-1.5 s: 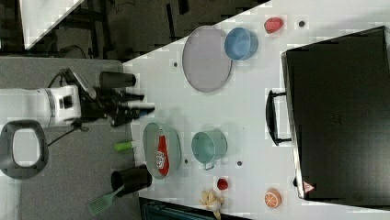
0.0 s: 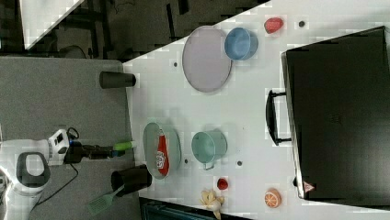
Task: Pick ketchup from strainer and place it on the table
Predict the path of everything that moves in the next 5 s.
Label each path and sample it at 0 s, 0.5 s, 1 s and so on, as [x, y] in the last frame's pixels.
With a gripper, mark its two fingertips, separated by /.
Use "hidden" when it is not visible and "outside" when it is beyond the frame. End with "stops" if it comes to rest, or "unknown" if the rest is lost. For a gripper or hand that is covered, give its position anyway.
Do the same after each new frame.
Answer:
red ketchup bottle: [162, 154] [162, 154] [162, 154] [162, 154] [151, 156] [137, 159] [127, 156] [132, 137] [138, 118] [164, 109] [189, 111]
black robot gripper: [124, 153]/[118, 150] [127, 151]/[117, 152] [150, 149]/[140, 150] [164, 152]/[154, 153] [156, 156]/[146, 157] [143, 161]/[133, 160] [134, 160]/[124, 159] [139, 142]/[128, 141] [145, 123]/[133, 123] [172, 114]/[159, 113] [197, 115]/[184, 114]

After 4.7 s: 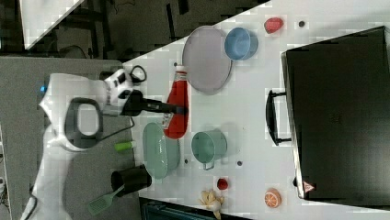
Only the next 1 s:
red ketchup bottle: [177, 106] [199, 115] [221, 124]
black robot gripper: [186, 111]/[173, 110] [204, 118]/[193, 117] [223, 125]/[212, 124]

